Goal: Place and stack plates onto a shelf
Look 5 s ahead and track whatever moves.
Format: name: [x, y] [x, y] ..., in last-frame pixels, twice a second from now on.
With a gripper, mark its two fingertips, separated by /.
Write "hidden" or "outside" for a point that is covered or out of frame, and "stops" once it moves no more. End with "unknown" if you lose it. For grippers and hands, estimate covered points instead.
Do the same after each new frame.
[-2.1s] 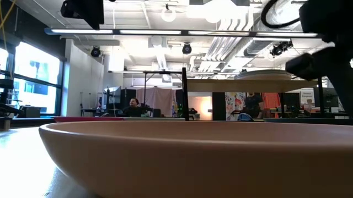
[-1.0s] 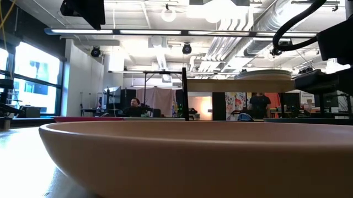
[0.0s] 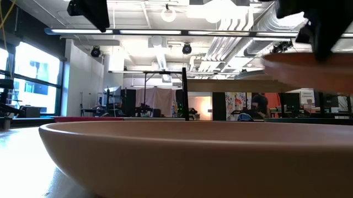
orange plate: [330, 73] [277, 51] [255, 45] [259, 54] [260, 64] [260, 65] [260, 65] [261, 68] [263, 71] stops
robot's left gripper: [105, 32]/[108, 29] [112, 32]/[113, 31] [113, 35]/[113, 34] [113, 35]/[112, 34] [114, 39]/[114, 38] [114, 41]/[114, 41] stops
robot's right gripper: [318, 64]/[318, 64] [276, 39]/[276, 39] [279, 39]/[279, 39] [288, 46]/[288, 46] [281, 58]/[281, 58] [283, 59]/[283, 59] [284, 58]/[284, 58] [286, 58]/[286, 58] [285, 58]/[287, 58] [283, 59]/[288, 59] [271, 53]/[276, 54]

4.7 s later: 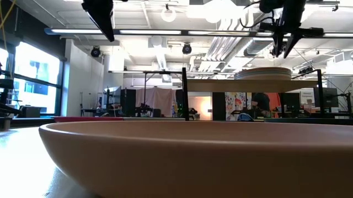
robot's left gripper: [113, 42]/[113, 41] [112, 42]/[111, 41] [115, 53]/[114, 52] [117, 70]/[117, 70] [125, 92]/[124, 92] [121, 106]/[119, 106] [85, 110]/[84, 111] [90, 115]/[90, 117] [93, 115]/[93, 117] [94, 116]/[95, 117] [92, 122]/[93, 124]
robot's right gripper: [277, 57]/[283, 58] [268, 48]/[273, 50] [271, 36]/[276, 38] [270, 30]/[274, 33] [269, 30]/[273, 33] stops

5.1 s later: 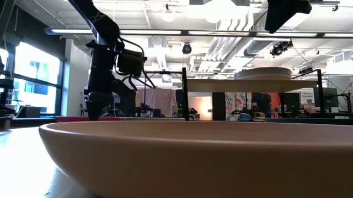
red plate: [89, 121] [89, 121] [91, 109] [107, 80] [138, 53] [145, 52] [152, 52] [154, 53] [157, 54] [159, 56] [163, 59]
robot's left gripper: [92, 122]/[93, 124] [88, 122]/[88, 123] [85, 108]/[85, 108] [93, 79]/[93, 79] [114, 52]/[114, 52] [116, 51]/[116, 51] [120, 55]/[120, 55] [121, 55]/[121, 55] [125, 54]/[124, 54] [129, 52]/[126, 53] [131, 49]/[126, 53]
robot's right gripper: [267, 31]/[270, 33] [262, 29]/[265, 32] [246, 21]/[249, 24] [233, 11]/[238, 17] [208, 13]/[214, 20] [187, 30]/[193, 38] [185, 47]/[192, 54] [185, 56]/[187, 57] [187, 58]/[187, 58] [190, 60]/[190, 60] [193, 61]/[193, 61]

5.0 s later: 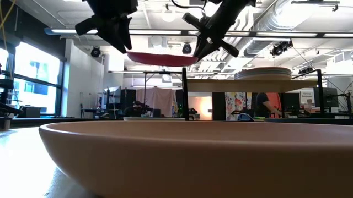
orange plate: [263, 73] [263, 73] [263, 73] [263, 73] [263, 73] [270, 73] stops
red plate: [163, 59] [182, 62] [207, 62] [212, 68] [206, 69] [215, 74] stops
stack of pale plates: [263, 75] [263, 75] [263, 75] [263, 75] [263, 75] [270, 76] stops
robot's right gripper: [193, 61]/[193, 61] [208, 56]/[208, 56] [231, 61]/[231, 61] [236, 68]/[236, 68] [231, 76]/[231, 76] [239, 78]/[239, 78] [238, 78]/[238, 78] [239, 78]/[242, 79] [235, 78]/[241, 79] [238, 70]/[244, 72] [240, 51]/[247, 55]

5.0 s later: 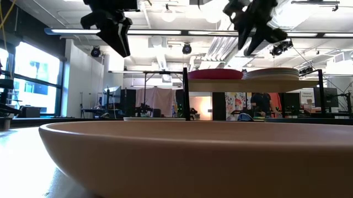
dark teal deep plate: [317, 131] [317, 131] [317, 131] [317, 131] [317, 131] [317, 131] [318, 130] [315, 109] [306, 78] [267, 46] [231, 31]
robot's right gripper: [240, 51]/[247, 55] [260, 46]/[268, 50] [278, 81]/[285, 82] [282, 100]/[289, 99] [287, 117]/[293, 114] [292, 130]/[298, 126] [305, 128]/[306, 128] [297, 99]/[297, 99] [284, 54]/[284, 54] [265, 18]/[265, 18] [235, 11]/[235, 11]

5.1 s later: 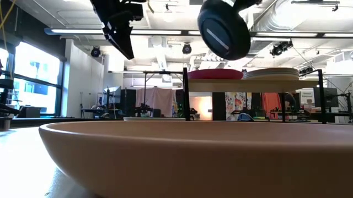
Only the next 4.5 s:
dark teal deep plate: [224, 29] [218, 44] [218, 58] [219, 64] [218, 65] [218, 68] [217, 72] stops
robot's left gripper: [131, 59]/[132, 59] [130, 59]/[133, 58] [130, 59]/[133, 58] [130, 59]/[133, 58] [130, 59]/[133, 58] [130, 59]/[133, 58] [129, 62]/[132, 61] [130, 84]/[129, 85] [133, 96]/[130, 99] [132, 118]/[128, 121]
robot's right gripper: [232, 15]/[232, 15] [226, 34]/[226, 34] [229, 52]/[229, 52] [232, 61]/[232, 61] [232, 61]/[232, 61] [236, 62]/[234, 61] [240, 61]/[238, 60] [243, 57]/[243, 57] stops

